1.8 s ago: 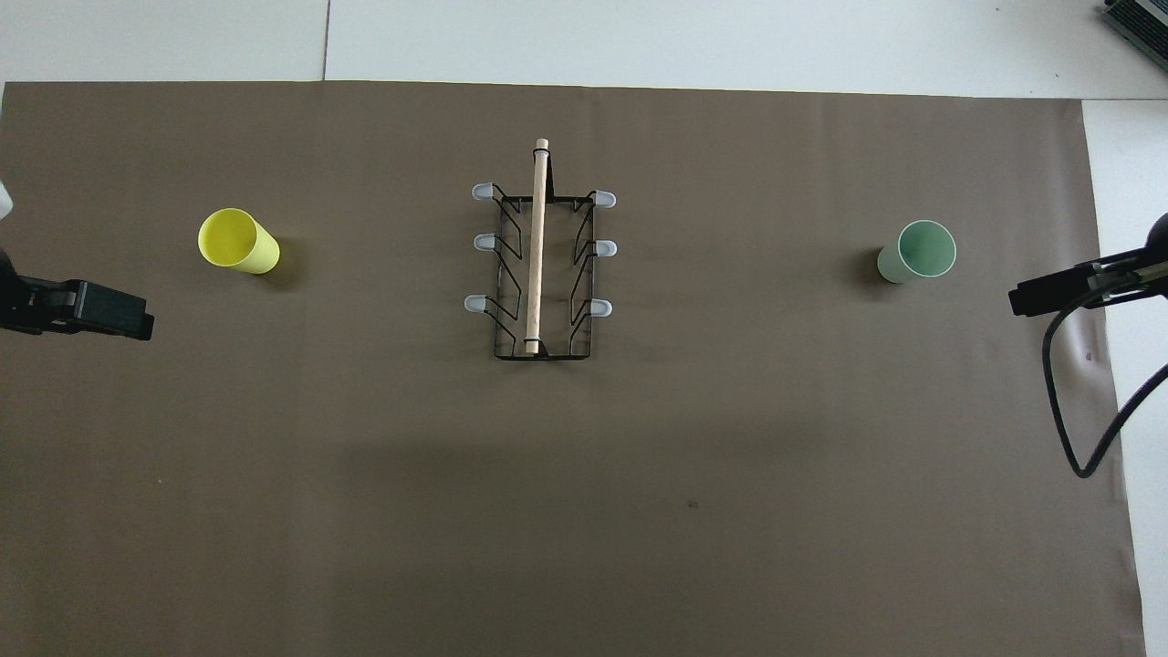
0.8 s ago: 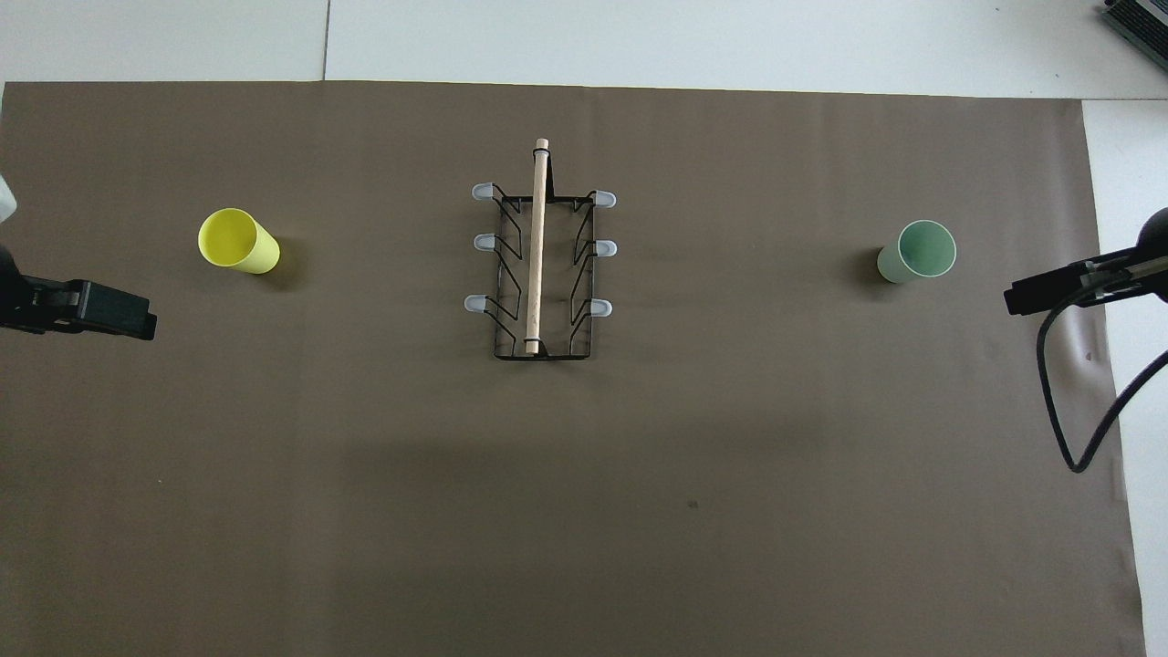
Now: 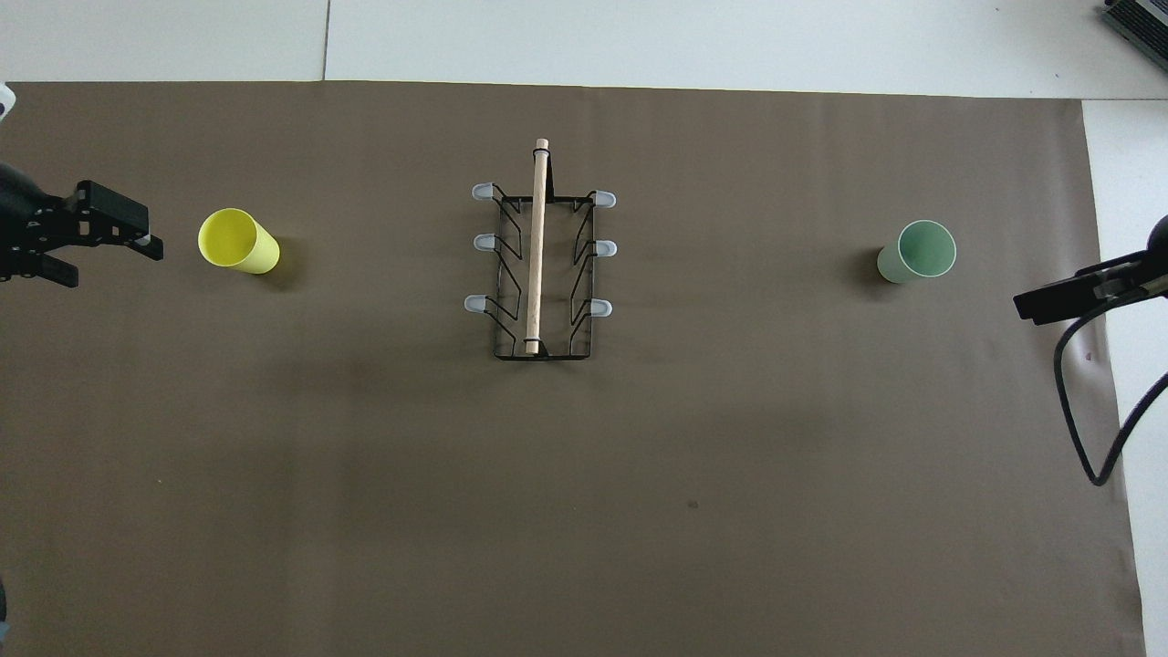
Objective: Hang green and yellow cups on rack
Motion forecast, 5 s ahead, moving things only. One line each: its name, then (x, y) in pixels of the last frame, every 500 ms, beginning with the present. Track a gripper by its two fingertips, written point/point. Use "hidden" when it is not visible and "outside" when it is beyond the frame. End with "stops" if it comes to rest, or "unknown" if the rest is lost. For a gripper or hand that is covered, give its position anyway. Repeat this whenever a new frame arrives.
yellow cup: (239, 241) (239, 241) (239, 241) (239, 241) (239, 241) (239, 241) (239, 241) (239, 241) (240, 238) (239, 233) (204, 201)
robot's left gripper: (155, 250)/(75, 276) (119, 218)/(91, 290) (132, 216)/(150, 283) (143, 246)/(176, 299) (174, 236)/(212, 288) (195, 238)/(234, 288) (218, 230)/(259, 278) (231, 224)/(273, 270) (242, 216)/(285, 261) (255, 214)/(285, 246) (213, 167)/(239, 206)
robot's right gripper: (1119, 275)/(1027, 305) (1077, 279)/(1002, 332) (1005, 250)/(952, 322) (941, 227)/(923, 304) (888, 240)/(888, 312) (828, 258)/(850, 320) (848, 257)/(880, 313) (880, 246)/(906, 303) (896, 233)/(923, 289) (909, 224)/(938, 278) (926, 225)/(949, 265)

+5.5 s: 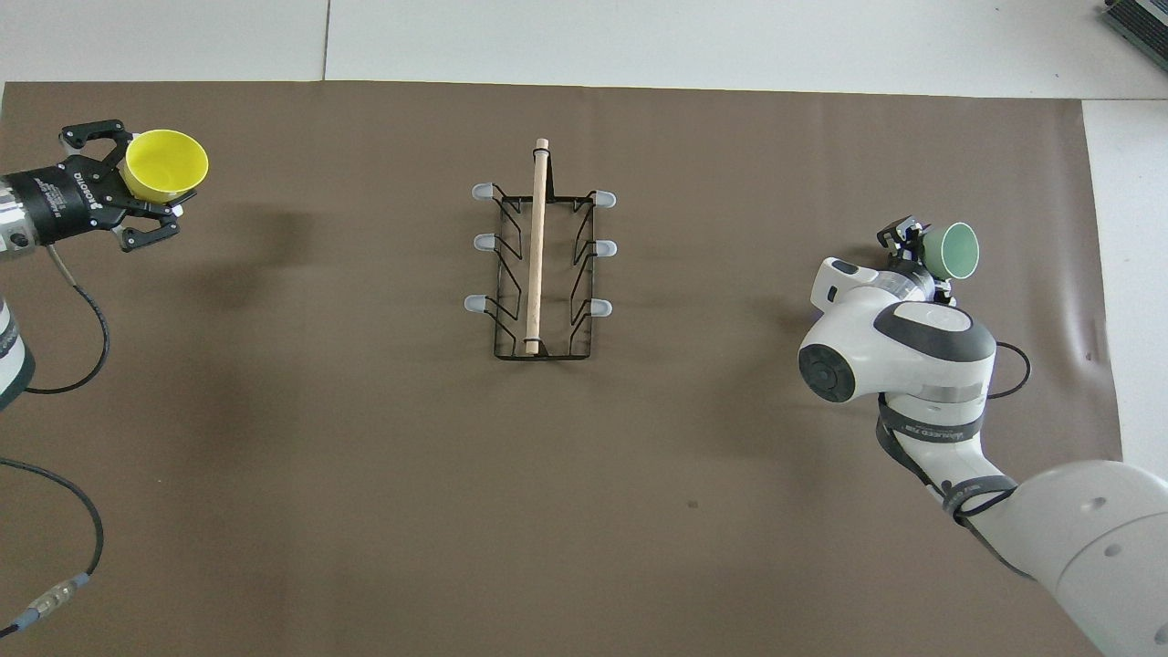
yellow cup: (162, 166) (162, 165) (166, 169) (131, 170) (94, 172) (43, 188) (10, 207) (1, 214) hidden hidden hidden
green cup: (945, 252) (937, 241) (903, 242) (832, 256) (767, 266) (750, 265) (748, 265) (747, 265) (718, 244) (733, 230) (753, 224)
robot's left gripper: (170, 144)/(194, 188) (169, 141)/(193, 186) (172, 147)/(194, 191) (140, 143)/(153, 192) (87, 140)/(87, 193) (18, 150)/(4, 205) outside outside (19, 187)/outside (71, 202)/(46, 258) (36, 201)/(11, 258)
robot's right gripper: (927, 225)/(947, 264) (930, 213)/(944, 254) (886, 219)/(892, 263) (821, 244)/(812, 290) (774, 253)/(755, 295) (751, 251)/(727, 290) (752, 251)/(727, 289) (752, 251)/(727, 289) (714, 233)/(689, 270) (716, 220)/(691, 257) (763, 215)/(742, 254)

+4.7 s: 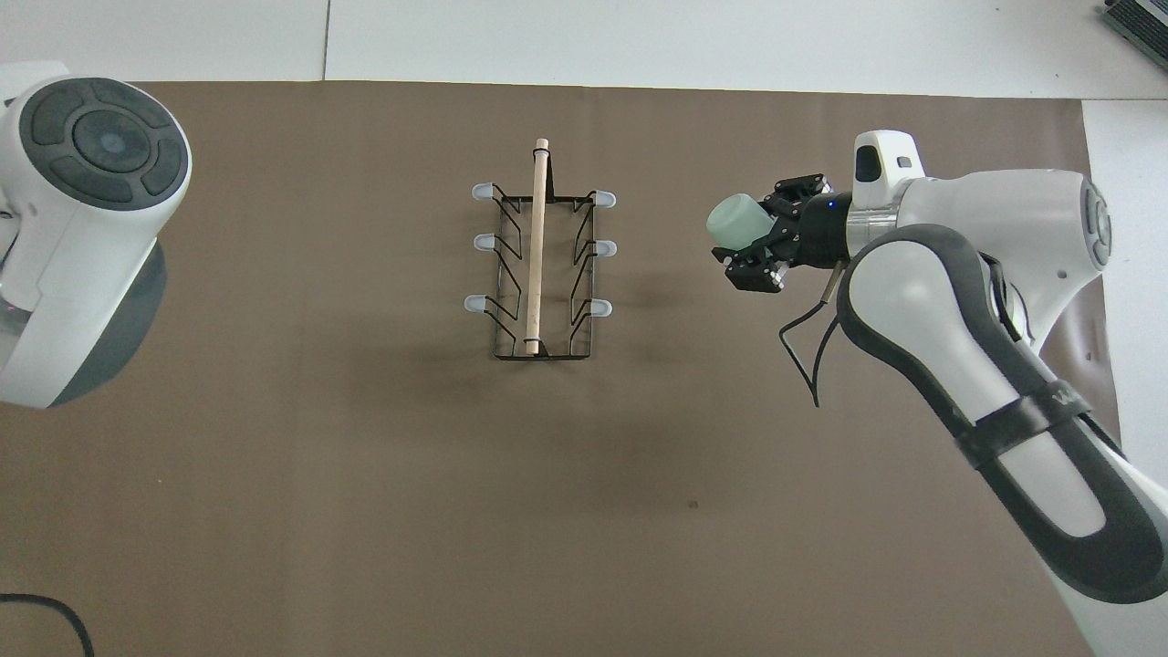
green cup: (743, 226) (752, 222) (660, 214) (600, 231) (590, 264) (602, 300) (590, 308) (594, 322) stops
robot's left gripper: (59, 202)/(34, 259) (37, 200)/(12, 258) (40, 200)/(15, 257) (39, 200)/(14, 258) (41, 201)/(16, 258) (46, 204)/(21, 261) (54, 206)/(27, 262) (85, 220)/(61, 276) (122, 232)/(103, 289) (195, 262)/(182, 318) (306, 269)/(303, 324)
robot's right gripper: (740, 215)/(717, 254) (744, 212)/(722, 251) (672, 191)/(643, 225) (583, 227)/(545, 258) (593, 251)/(556, 279) (603, 285)/(567, 314) (608, 281)/(559, 321) (625, 232)/(574, 286) (725, 177)/(702, 250) (847, 181)/(849, 259) (906, 223)/(897, 308)

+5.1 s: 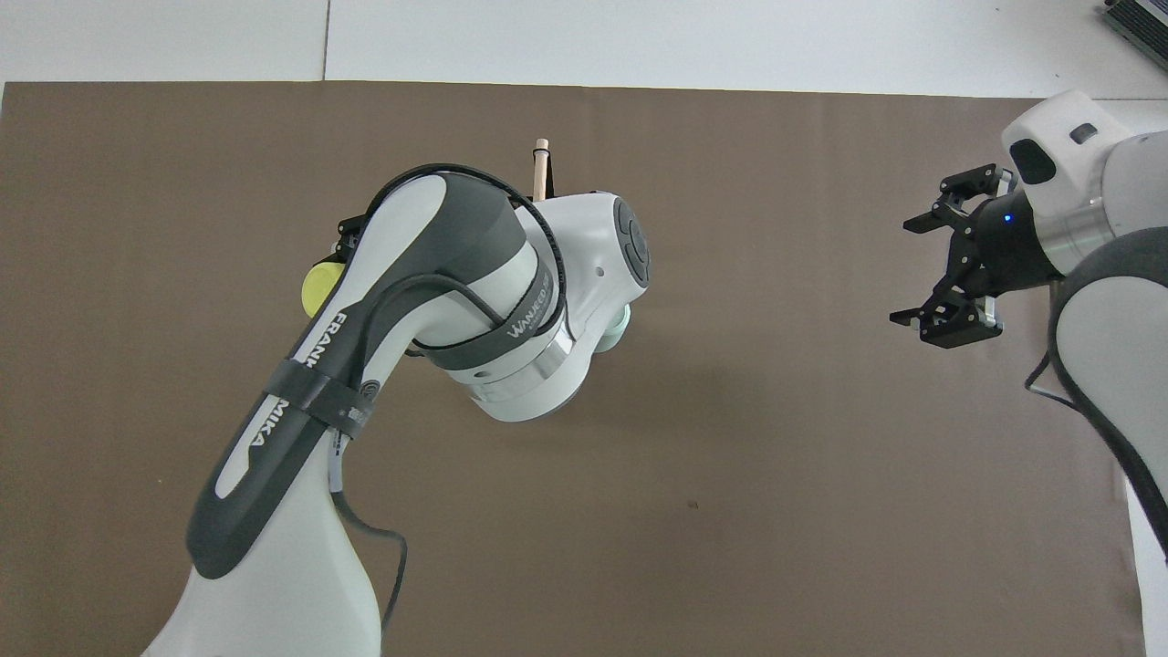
yellow cup: (334, 290) (398, 306) (432, 323) (446, 333) (439, 330) (431, 325) (429, 311) (445, 316) (457, 321) (466, 318) (474, 308)
robot's left gripper: (319, 270)/(316, 324) (378, 282)/(372, 335) (413, 295)/(404, 345) (428, 308)/(419, 358) (420, 305)/(413, 354) (410, 300)/(405, 349) (410, 286)/(406, 336) (428, 289)/(425, 339) (440, 294)/(436, 343) (452, 291)/(447, 359) (446, 275)/(440, 352)
robot's right gripper: (912, 231)/(899, 315) (955, 329)/(897, 384) (966, 334)/(900, 380) (1024, 316)/(936, 346) (1011, 316)/(918, 332) (1021, 299)/(929, 312) stops

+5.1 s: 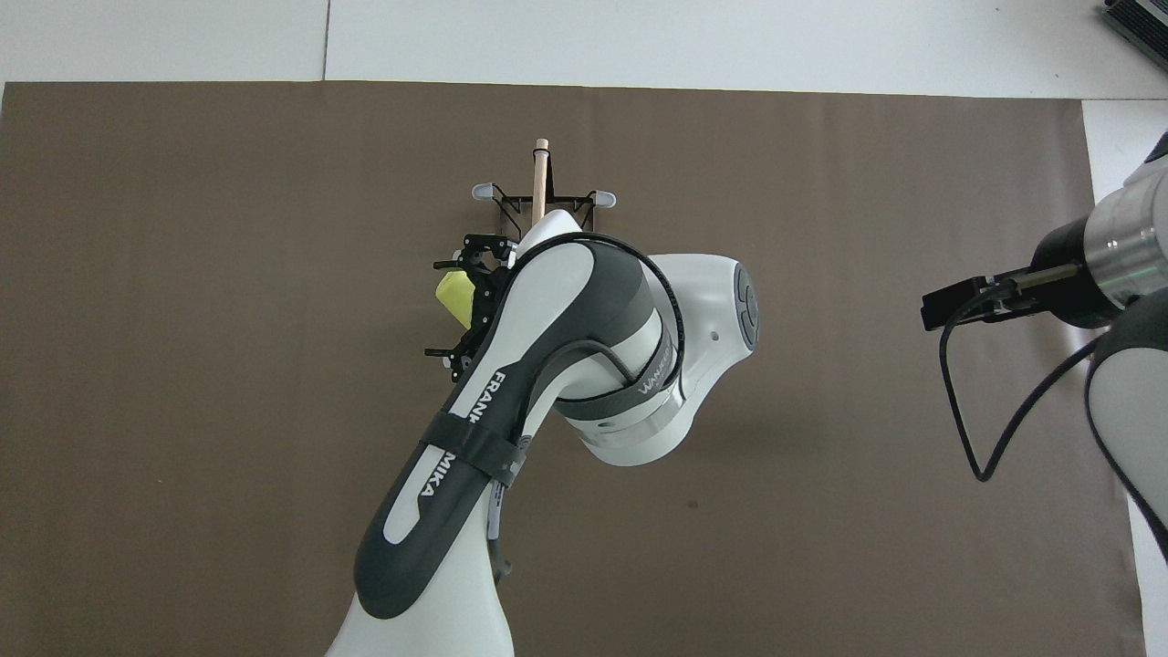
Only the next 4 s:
robot's left gripper: (440, 268)/(434, 347) (379, 224)/(365, 312) (248, 191)/(210, 279) (173, 168)/(105, 239) (139, 189)/(53, 228) (164, 270)/(69, 276) (161, 304)/(61, 306) (128, 317)/(21, 310) (135, 325)/(31, 320)
robot's right gripper: (1025, 304)/(931, 318) (1024, 304)/(931, 318) (1024, 304)/(931, 318) (1025, 303)/(932, 316) (1036, 297)/(943, 309) (1038, 295)/(944, 308) (1044, 281)/(949, 294) stops

